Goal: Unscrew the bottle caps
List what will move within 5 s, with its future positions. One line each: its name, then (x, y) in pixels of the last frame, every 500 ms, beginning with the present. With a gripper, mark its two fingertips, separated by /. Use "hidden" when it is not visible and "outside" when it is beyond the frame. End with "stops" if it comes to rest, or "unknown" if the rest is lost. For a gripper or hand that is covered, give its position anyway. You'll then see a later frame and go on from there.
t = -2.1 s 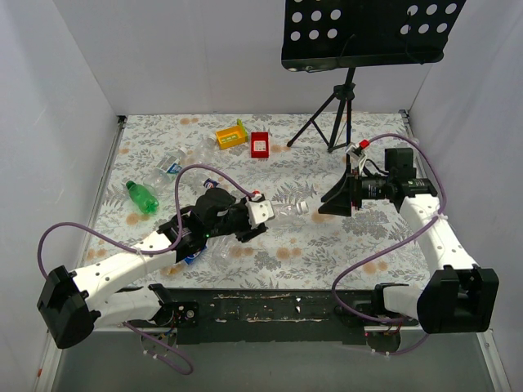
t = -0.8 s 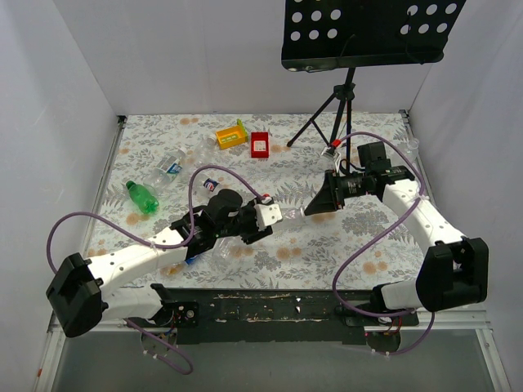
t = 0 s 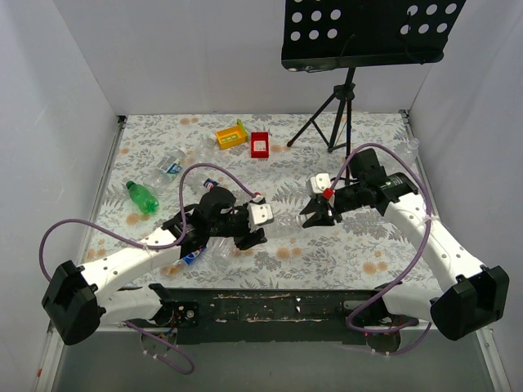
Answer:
white bottle cap: (302, 220) (303, 216) (302, 212) (302, 212) (301, 210) (301, 208) (305, 208) (306, 207) (306, 207) (304, 209) (302, 212)
robot's left gripper: (264, 226)/(267, 239) (263, 223)/(267, 236) (262, 219)/(266, 232) (262, 219)/(266, 232) (262, 218)/(266, 232) (262, 216)/(266, 229) (265, 217)/(269, 230) (269, 216)/(274, 229) (269, 215)/(274, 228) (269, 228)/(271, 241) (265, 222)/(268, 235)
robot's right gripper: (302, 223)/(300, 215) (301, 225)/(299, 206) (305, 217)/(307, 193) (312, 215)/(315, 193) (315, 210)/(320, 195) (312, 207)/(319, 199) (310, 203)/(316, 201) (305, 205)/(309, 206) (306, 206)/(307, 205) (305, 220)/(303, 212) (304, 221)/(301, 202)

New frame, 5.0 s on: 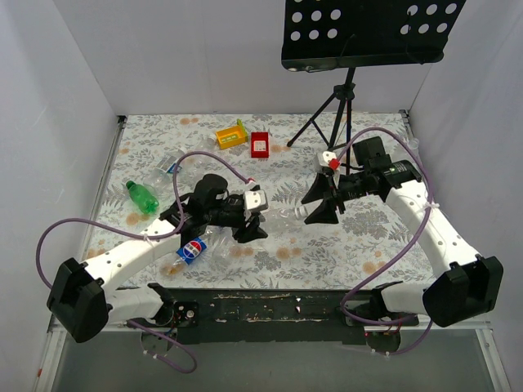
clear plastic bottle: (272, 219) (270, 217) (272, 217) (273, 218) (273, 221) (275, 226) (274, 225) (273, 223) (273, 220) (277, 217) (283, 217)
robot's right gripper: (304, 221)/(301, 202) (302, 207)/(306, 196) (298, 207)/(304, 204) (299, 208)/(301, 207) (302, 215)/(302, 209) (303, 222)/(301, 214) (303, 223)/(301, 205) (313, 219)/(314, 194) (315, 218)/(318, 196) (314, 205)/(320, 192) (310, 204)/(314, 199)

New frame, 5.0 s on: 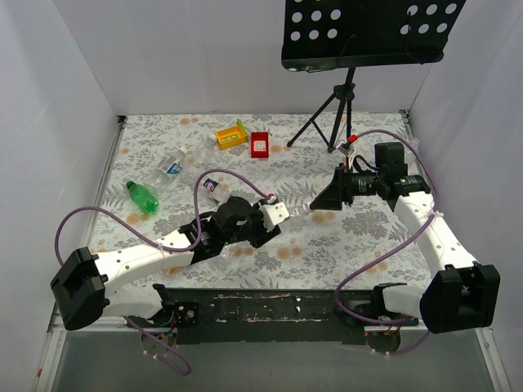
clear plastic bottle: (283, 217) (283, 216) (282, 219) (282, 223) (283, 227) (280, 228) (276, 228) (275, 227) (275, 225) (272, 225) (269, 222)
robot's left gripper: (271, 219)/(277, 231) (273, 216)/(280, 229) (273, 219)/(279, 232) (274, 229)/(276, 241) (273, 236)/(273, 247) (270, 232)/(271, 244) (266, 233)/(267, 245) (264, 231)/(266, 243) (264, 230)/(267, 241) (261, 230)/(264, 241) (257, 219)/(261, 232)
robot's right gripper: (310, 205)/(314, 199) (308, 205)/(310, 204) (309, 210)/(309, 206) (310, 218)/(308, 210) (315, 216)/(313, 207) (315, 212)/(314, 203) (315, 213)/(313, 204) (314, 220)/(313, 211) (312, 220)/(311, 212) (311, 218)/(311, 209) (340, 204)/(345, 198)

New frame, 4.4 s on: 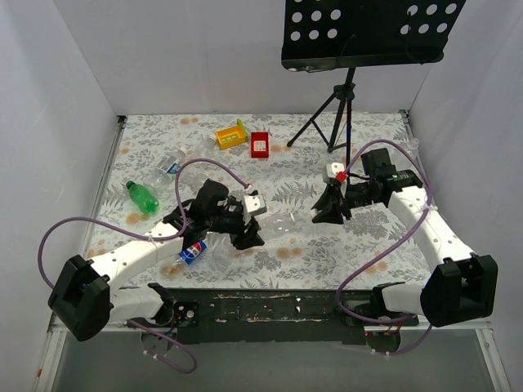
clear plastic bottle: (272, 225) (269, 223) (266, 220) (264, 218) (264, 218) (266, 216) (279, 225) (286, 232) stops
white bottle cap: (315, 213) hidden hidden hidden (379, 200) hidden hidden hidden hidden hidden hidden
robot's left gripper: (261, 231)/(264, 242) (257, 223)/(261, 235) (255, 221)/(259, 233) (254, 220)/(259, 233) (254, 221)/(259, 233) (258, 220)/(263, 233) (271, 230)/(275, 242) (279, 236)/(282, 248) (282, 241)/(286, 253) (284, 240)/(288, 253) (281, 237)/(286, 249)
robot's right gripper: (312, 219)/(311, 210) (327, 204)/(330, 197) (368, 211)/(375, 207) (373, 203)/(382, 198) (373, 198)/(384, 192) (348, 212)/(355, 196) (317, 231)/(315, 205) (310, 241)/(304, 216) (306, 242)/(299, 218) (301, 239)/(293, 216) (307, 232)/(303, 211)

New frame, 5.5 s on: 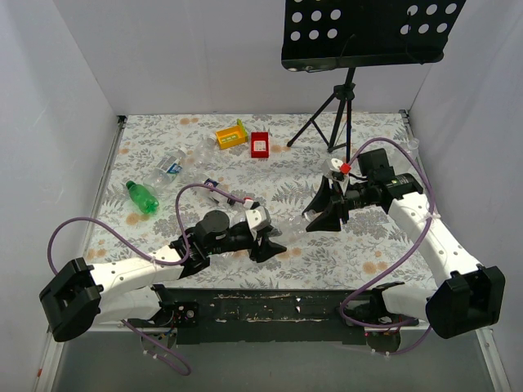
clear plastic bottle: (288, 230) (288, 229) (288, 228) (288, 227) (295, 221) (325, 212) (363, 210) (394, 200) (407, 189) (407, 185) (405, 184)
robot's left gripper: (282, 234)/(286, 247) (282, 234)/(287, 246) (282, 234)/(287, 246) (279, 226)/(289, 249) (261, 212)/(276, 242) (238, 200)/(259, 229) (232, 207)/(253, 233) stops
robot's right gripper: (305, 228)/(301, 214) (306, 224)/(303, 213) (306, 221)/(303, 213) (307, 217)/(304, 209) (318, 209)/(318, 200) (347, 199)/(351, 190) (378, 201)/(385, 194) (409, 189)/(418, 185) (424, 173)/(433, 170) (417, 170)/(426, 168) (417, 170)/(425, 167)

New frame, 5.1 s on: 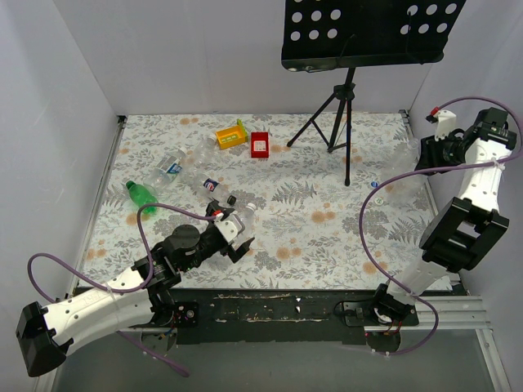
robot's left gripper: (235, 210)/(255, 237) (235, 210)/(255, 237) (234, 209)/(254, 236) (234, 209)/(254, 236) (232, 209)/(254, 235) (232, 204)/(256, 227) (229, 205)/(255, 223) (229, 204)/(256, 219) (228, 203)/(255, 215) (219, 197)/(247, 204) (224, 200)/(251, 205)
robot's right gripper: (415, 171)/(426, 167) (414, 168)/(431, 162) (419, 162)/(441, 153) (427, 155)/(455, 143) (420, 151)/(449, 137) (398, 159)/(422, 142) (369, 182)/(385, 162) (336, 209)/(343, 187) (326, 225)/(331, 203) (323, 230)/(327, 208) (323, 233)/(327, 211)

